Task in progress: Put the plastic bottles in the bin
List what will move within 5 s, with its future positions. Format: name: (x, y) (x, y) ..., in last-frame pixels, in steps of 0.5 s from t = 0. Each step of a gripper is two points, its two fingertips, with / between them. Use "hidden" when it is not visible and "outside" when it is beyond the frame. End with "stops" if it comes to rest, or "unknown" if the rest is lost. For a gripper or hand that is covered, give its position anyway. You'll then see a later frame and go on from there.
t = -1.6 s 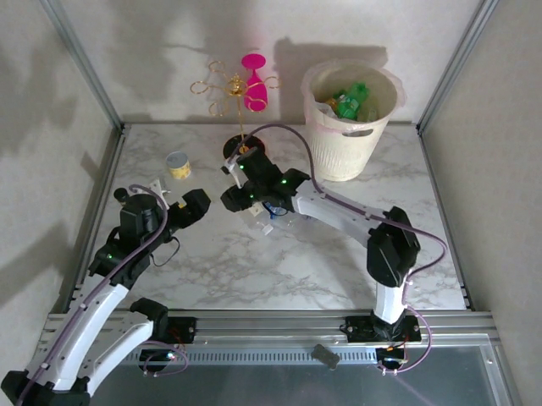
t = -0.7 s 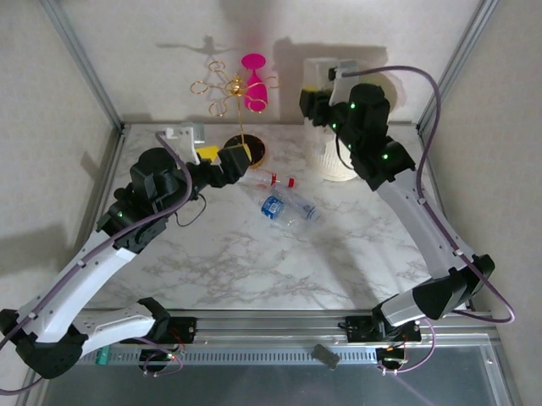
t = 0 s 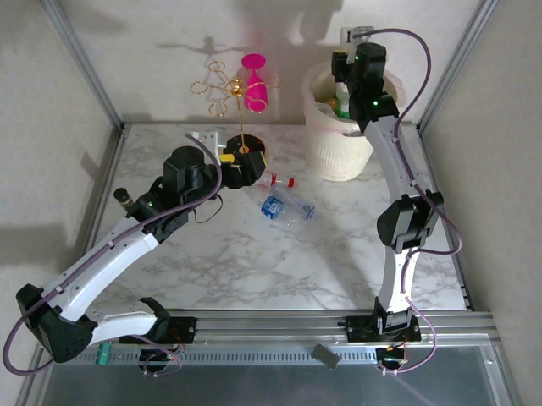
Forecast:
clear bottle with cream label: (346, 71) (340, 81) (334, 92) (330, 95) stops
bottle with blue label: (279, 212) (279, 212) (279, 212) (279, 212) (279, 212) (279, 212) (279, 212) (277, 213) (272, 214) (268, 213) (266, 198)
green bottle: (351, 101) (357, 100) (362, 99) (364, 101) stops
robot's left gripper: (234, 156)/(262, 155) (235, 158)/(262, 157) (235, 159)/(262, 157) (232, 158)/(259, 157) (221, 162)/(248, 159) (198, 195)/(220, 182) (194, 215)/(216, 201) (193, 215)/(215, 202) (192, 215)/(214, 202) (191, 215)/(213, 203) (196, 215)/(218, 205)
robot's right gripper: (340, 53)/(357, 53) (332, 78)/(347, 77) (326, 91)/(342, 90) (332, 76)/(352, 75) (325, 95)/(336, 95) (288, 129)/(302, 124) (262, 211)/(285, 197) (262, 222)/(284, 207) (261, 223)/(280, 211) (262, 217)/(273, 211) (257, 214)/(269, 207)

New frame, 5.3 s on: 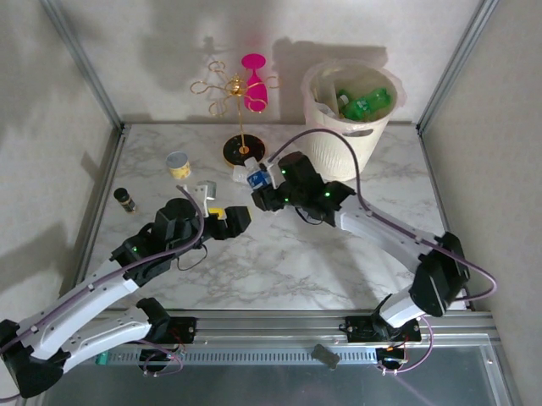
bottle with blue label: (264, 187) (297, 129) (336, 66) (352, 74) (348, 92) (346, 94) (346, 96) hidden (346, 96) stops
robot's left gripper: (223, 209)/(248, 208) (226, 173)/(254, 173) (214, 166)/(239, 160) (219, 178)/(244, 173) (220, 178)/(245, 173) (220, 181)/(245, 176) (216, 182)/(241, 177) (207, 187)/(231, 182) (208, 210)/(231, 202) (203, 226)/(222, 213) (203, 226)/(223, 213)
robot's right gripper: (256, 195)/(268, 187) (286, 135)/(301, 129) (328, 68)/(346, 67) (346, 73)/(362, 74) (342, 93)/(357, 95) (336, 94)/(358, 97) (337, 88)/(367, 92) (316, 111)/(349, 110) (282, 159)/(311, 148) (272, 196)/(299, 183) (279, 207)/(303, 195)

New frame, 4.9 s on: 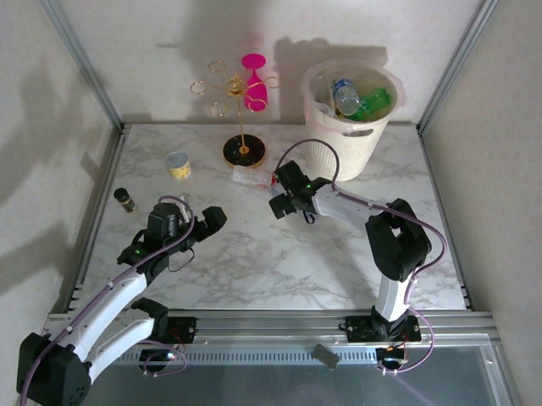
clear bluish bottle: (293, 203) (288, 206) (285, 210) (284, 217) (276, 204) (309, 145) (341, 86) (356, 75) (362, 90) (365, 99) (366, 103)
robot's left gripper: (203, 226)/(223, 213) (203, 224)/(223, 212) (203, 224)/(223, 212) (203, 222)/(222, 209) (199, 207)/(219, 196) (194, 186)/(215, 177) (209, 182)/(229, 172) (215, 182)/(234, 172) stops
robot's right gripper: (279, 207)/(304, 195) (281, 210)/(301, 200) (280, 216)/(292, 209) (279, 223)/(289, 217) (270, 209)/(280, 203) (269, 170)/(280, 164) (330, 87)/(343, 88) (364, 68)/(378, 69) (358, 96)/(371, 97) (353, 95)/(376, 96) (334, 90)/(358, 89)

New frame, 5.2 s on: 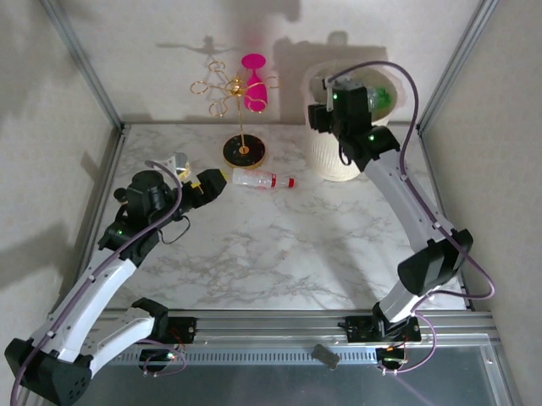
bottle with red cap: (262, 178) (262, 178) (262, 178) (260, 181) (258, 187) (258, 193) (263, 194) (268, 188) (277, 177) (309, 124) (350, 73)
robot's left gripper: (204, 184)/(224, 174) (197, 220)/(217, 206) (197, 220)/(216, 206) (196, 219)/(216, 205) (195, 217)/(215, 205) (194, 218)/(214, 205) (193, 218)/(213, 206) (191, 209)/(211, 198) (203, 194)/(225, 186) (207, 165)/(230, 157) (223, 176)/(244, 166)
robot's right gripper: (317, 108)/(339, 105) (270, 170)/(290, 162) (244, 175)/(267, 163) (244, 182)/(265, 171) (245, 195)/(261, 185) (247, 201)/(257, 193) (255, 206)/(264, 199) (261, 194)/(271, 189) (270, 183)/(281, 177) (287, 139)/(302, 134) (349, 62)/(365, 65)

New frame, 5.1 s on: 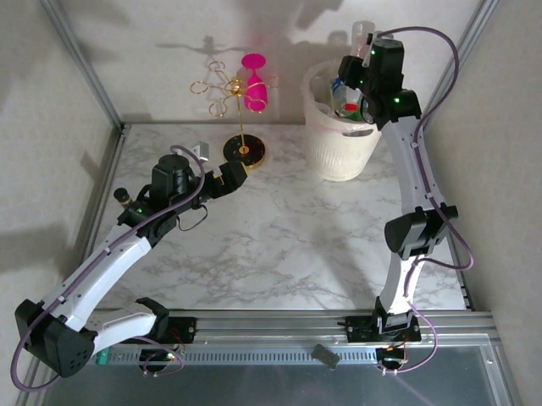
clear bluish bottle: (367, 103) (367, 103) (366, 104) (363, 109) (356, 111) (348, 114) stops
bottle with red cap: (358, 64) (375, 74) (387, 82) (377, 86) (370, 93) stops
robot's left gripper: (223, 178)/(245, 168) (222, 177)/(245, 169) (222, 177)/(245, 169) (222, 177)/(245, 169) (222, 177)/(244, 169) (203, 171)/(229, 165) (167, 161)/(197, 157) (170, 195)/(204, 199) (148, 207)/(179, 203) (153, 199)/(183, 194) (156, 192)/(185, 188)
robot's right gripper: (348, 64)/(362, 68) (384, 63)/(399, 68) (376, 82)/(392, 85) (366, 82)/(387, 85) (361, 83)/(378, 85) (365, 82)/(383, 86) (324, 119)/(358, 114) (333, 179)/(366, 170) (367, 191)/(398, 194) (375, 192)/(403, 200) (365, 193)/(394, 197)

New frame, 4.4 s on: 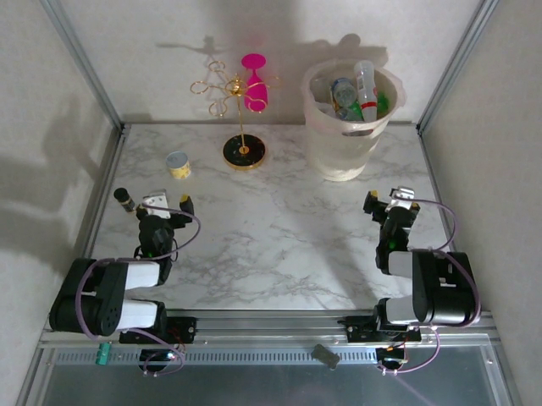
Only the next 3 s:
robot's right gripper: (376, 193)/(406, 200) (366, 193)/(395, 198) (360, 194)/(389, 196) stops

